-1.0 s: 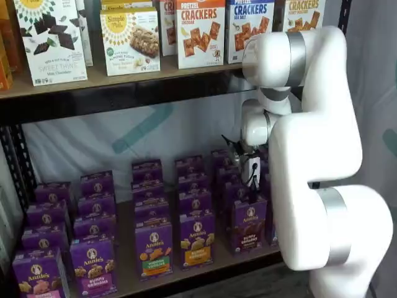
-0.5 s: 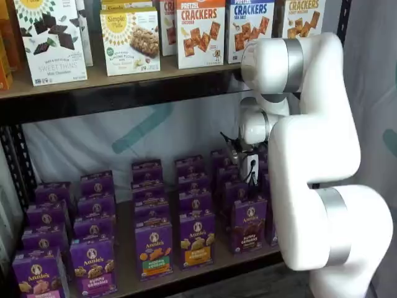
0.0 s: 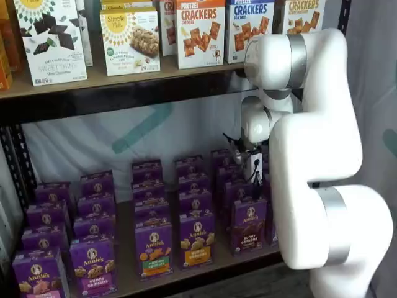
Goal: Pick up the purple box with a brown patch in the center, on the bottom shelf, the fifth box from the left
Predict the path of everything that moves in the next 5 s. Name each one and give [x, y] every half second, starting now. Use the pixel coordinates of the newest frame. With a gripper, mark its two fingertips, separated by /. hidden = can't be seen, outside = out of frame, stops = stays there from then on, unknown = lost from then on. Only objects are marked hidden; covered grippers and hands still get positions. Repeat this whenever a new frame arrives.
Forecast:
robot gripper: [256, 200]/[252, 189] [256, 204]/[251, 193] [255, 210]/[251, 198] [255, 215]/[251, 203] [255, 217]/[251, 206] [254, 217]/[251, 208] [253, 217]/[251, 209] [253, 216]/[251, 210] [253, 217]/[252, 210] [255, 217]/[253, 210] [255, 220]/[254, 213]

